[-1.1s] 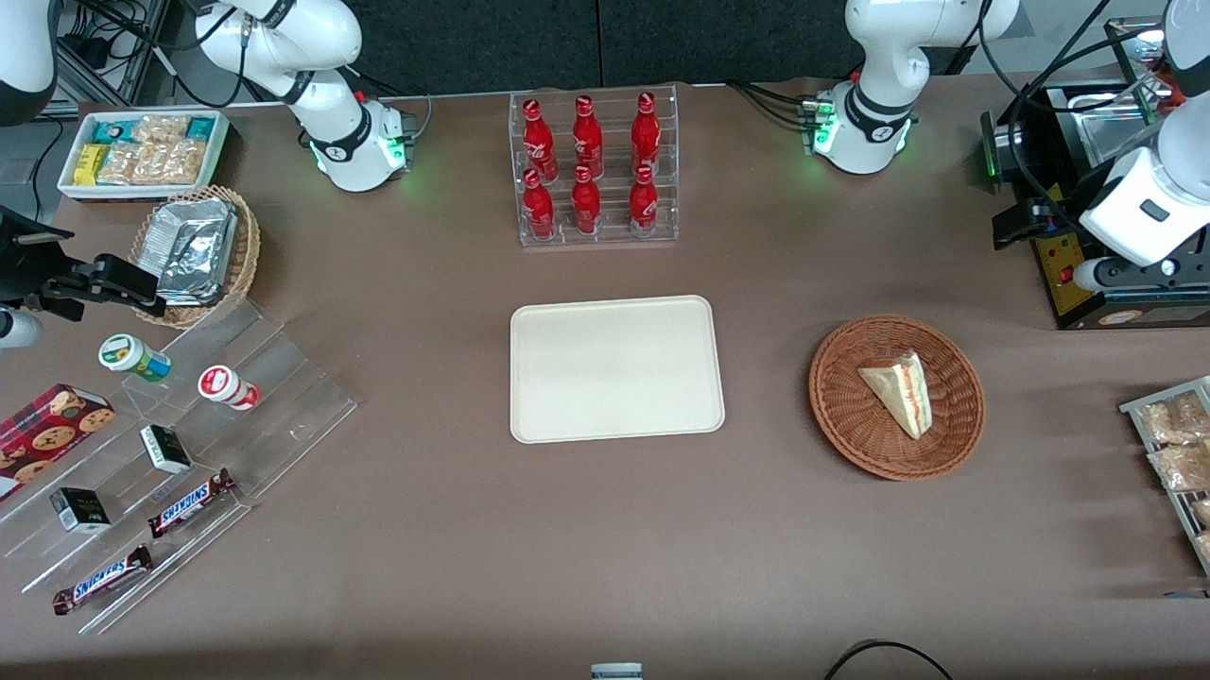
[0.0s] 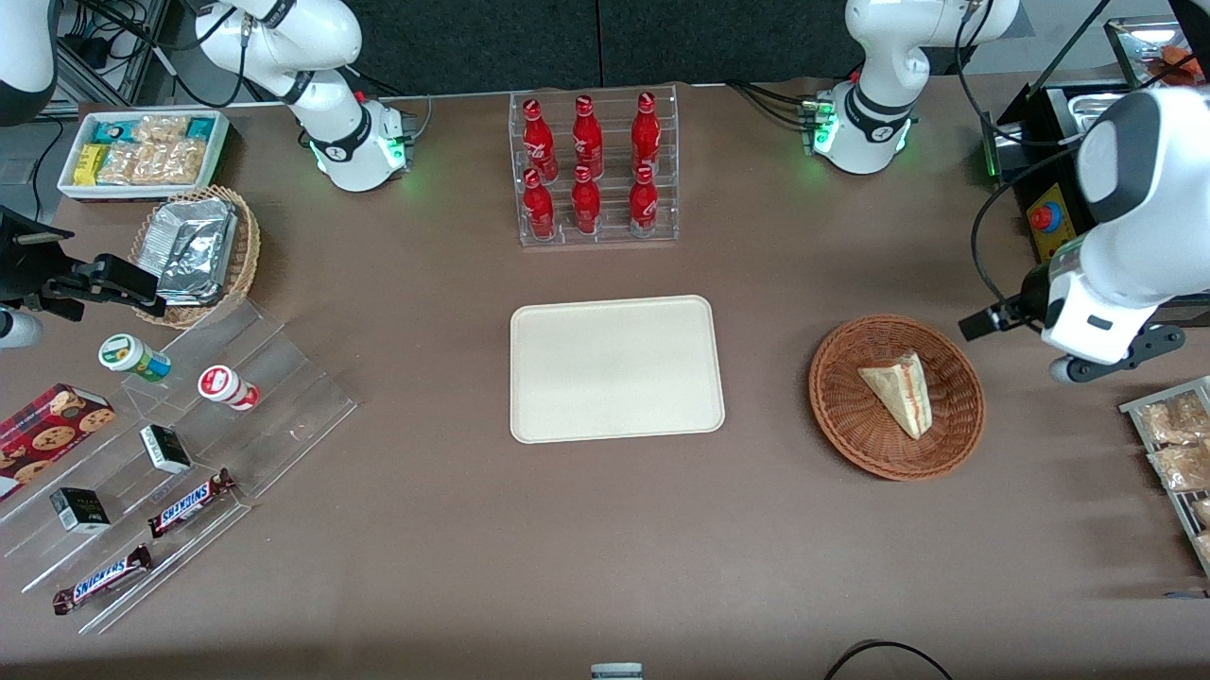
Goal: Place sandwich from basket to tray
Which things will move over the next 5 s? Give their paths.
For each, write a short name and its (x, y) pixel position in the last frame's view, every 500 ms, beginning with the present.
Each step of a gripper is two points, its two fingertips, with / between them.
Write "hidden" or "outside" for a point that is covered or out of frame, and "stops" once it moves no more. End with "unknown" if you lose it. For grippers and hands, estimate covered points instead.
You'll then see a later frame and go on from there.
triangular sandwich: (902, 391) (902, 391) (902, 391) (902, 391) (902, 391) (902, 391) (902, 392) (898, 384) (874, 358) (771, 353) (665, 353)
gripper: (967, 333)/(1028, 309) (936, 366)/(981, 334) (909, 374)/(952, 344) (895, 379)/(937, 351) (889, 383)/(929, 355) (885, 387)/(922, 362) (894, 381)/(907, 372) (896, 364)/(903, 360) (872, 330)/(881, 327) (766, 319)/(776, 317) (659, 317)/(668, 316)

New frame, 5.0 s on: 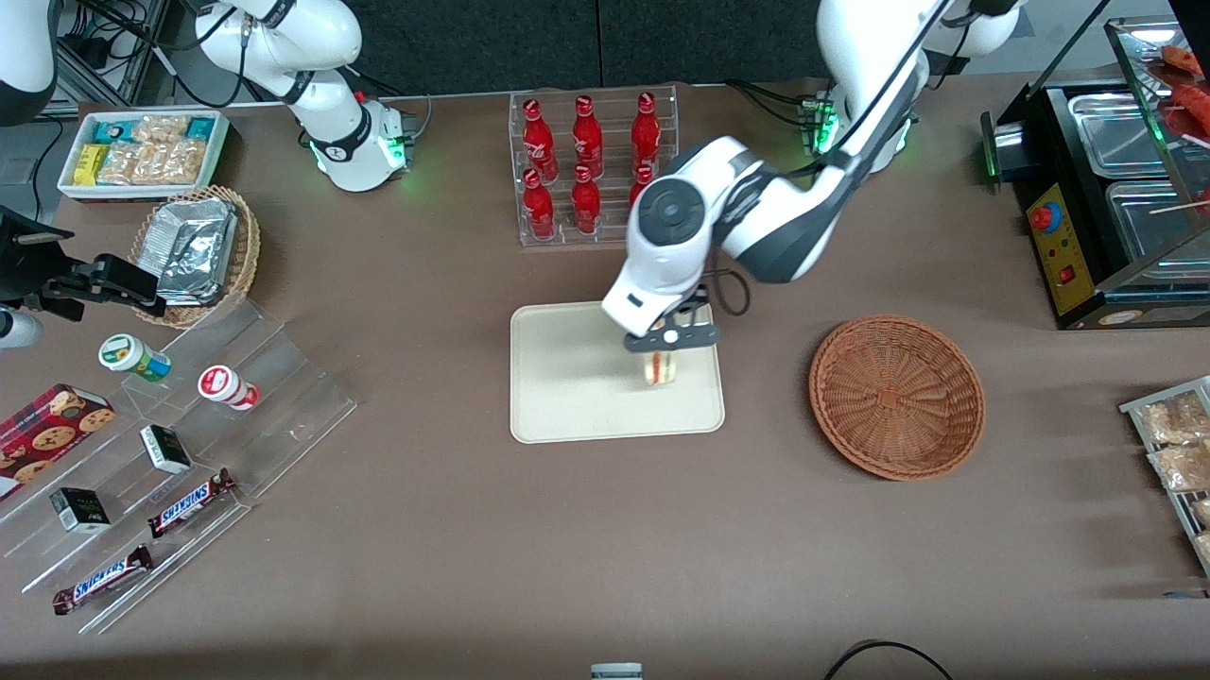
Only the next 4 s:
triangular sandwich: (658, 353) (615, 361) stops
gripper: (656, 318)/(664, 317) (615, 332)/(623, 332) (612, 337)/(620, 337) (610, 343)/(617, 342) (596, 345)/(631, 341) (610, 345)/(665, 333) (695, 342)/(754, 319) (855, 307)/(925, 288) (938, 266)/(1015, 257)

